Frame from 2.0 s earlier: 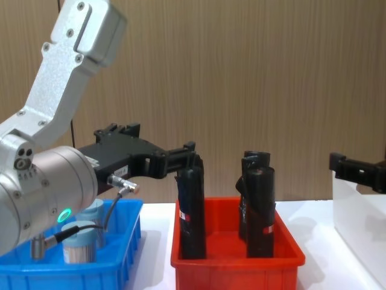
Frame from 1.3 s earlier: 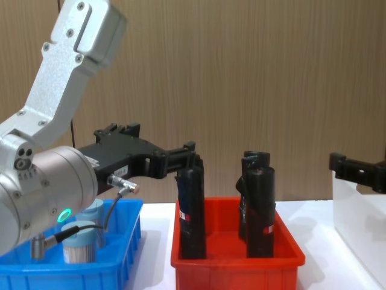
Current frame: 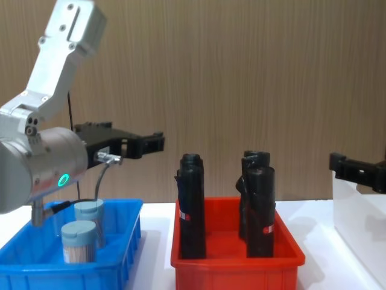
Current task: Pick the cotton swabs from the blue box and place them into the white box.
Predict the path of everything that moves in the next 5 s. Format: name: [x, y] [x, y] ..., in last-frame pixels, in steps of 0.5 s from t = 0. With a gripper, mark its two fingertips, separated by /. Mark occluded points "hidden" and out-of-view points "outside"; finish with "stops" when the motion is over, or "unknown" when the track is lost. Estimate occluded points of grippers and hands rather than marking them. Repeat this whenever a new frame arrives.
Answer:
clear swab jar with blue lid: [80, 245] [80, 245] [80, 245] [80, 245] [80, 245] [80, 245] [80, 245] [81, 244] [88, 222] [116, 164] [159, 98]
left gripper: [108, 127]/[159, 139] [102, 157]/[139, 163] [96, 186]/[119, 187] [87, 205]/[110, 206] [84, 216]/[107, 217] [82, 223]/[106, 224] [81, 229]/[105, 231] [82, 230]/[103, 231] [88, 204]/[107, 205] [115, 145]/[134, 147] [159, 76]/[177, 77]

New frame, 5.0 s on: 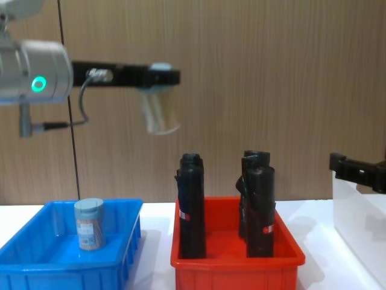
clear swab jar with blue lid: [159, 98] [205, 68] [250, 76] [265, 81] [279, 86] [290, 90] stops
left gripper: [159, 76]/[177, 77] [206, 43]/[224, 42] [255, 47]/[269, 47] [270, 52]/[284, 52] [286, 57]/[299, 58] [298, 61]/[312, 63] stops
right gripper: [334, 161]/[385, 151] [334, 161]/[385, 151] [334, 161]/[385, 151] [333, 161]/[385, 151] [332, 161]/[385, 151] [329, 160]/[383, 150] [317, 153]/[371, 142] [306, 142]/[359, 130] [294, 130]/[346, 119] [283, 124]/[335, 112] [274, 119]/[324, 108]

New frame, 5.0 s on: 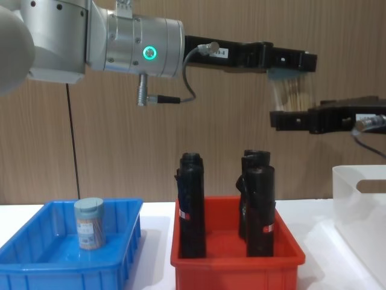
clear swab jar with blue lid: [292, 91] [291, 90] [291, 87] [289, 84] [290, 86] [316, 104] [361, 131] [385, 146] hidden hidden hidden
left gripper: [300, 61]/[314, 63] [300, 61]/[314, 63] [298, 61]/[314, 63] [285, 65]/[316, 62] [277, 67]/[318, 62] stops
right gripper: [274, 119]/[324, 108] [273, 112]/[314, 104] [271, 105]/[304, 100] [268, 101]/[298, 96] [269, 104]/[300, 99] [295, 120]/[325, 116] [347, 144]/[366, 139] [382, 156]/[385, 152] outside outside outside

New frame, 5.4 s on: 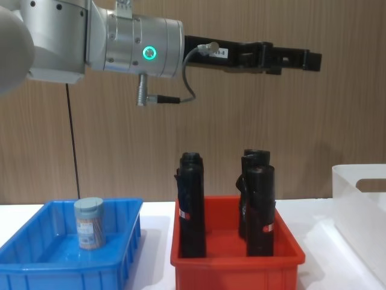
left gripper: [277, 67]/[318, 62] [277, 67]/[318, 62] [277, 67]/[318, 62] [277, 67]/[318, 62] [267, 77]/[308, 76] [238, 104]/[279, 109] [208, 116]/[253, 130] [179, 125]/[227, 142] [152, 129]/[204, 148] [136, 129]/[191, 148] [135, 129]/[191, 148]
right gripper: outside outside outside outside outside [363, 163]/[385, 155] [334, 161]/[385, 152] [334, 161]/[385, 151] [334, 161]/[385, 151] [333, 161]/[385, 151] [329, 162]/[384, 152]

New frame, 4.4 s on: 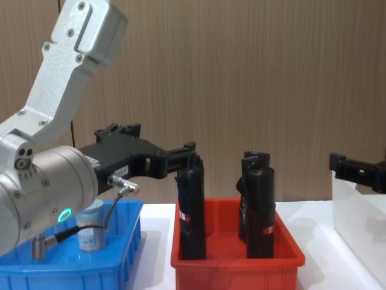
black garbage bag roll: [260, 216] [260, 216] [260, 216] [260, 216] [260, 216] [260, 216] [260, 216] [260, 216] [260, 216] [259, 216] [258, 203]
right gripper: [334, 161]/[385, 151] [330, 162]/[384, 152] [314, 167]/[365, 156] [294, 171]/[339, 158] [279, 176]/[320, 163] [267, 180]/[307, 168] [258, 182]/[297, 172] [251, 184]/[290, 174] [244, 186]/[280, 178] [241, 187]/[269, 180] [240, 174]/[266, 168]

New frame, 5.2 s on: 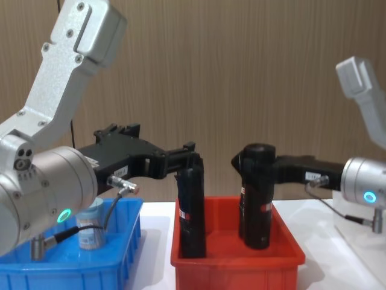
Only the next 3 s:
black garbage bag roll: [258, 195] [284, 149] [328, 113] [373, 105] [385, 114] hidden hidden
right gripper: [239, 166]/[267, 160] [266, 118]/[293, 114] [309, 80]/[337, 77] [360, 71]/[377, 68] [385, 79]/[385, 77] outside outside

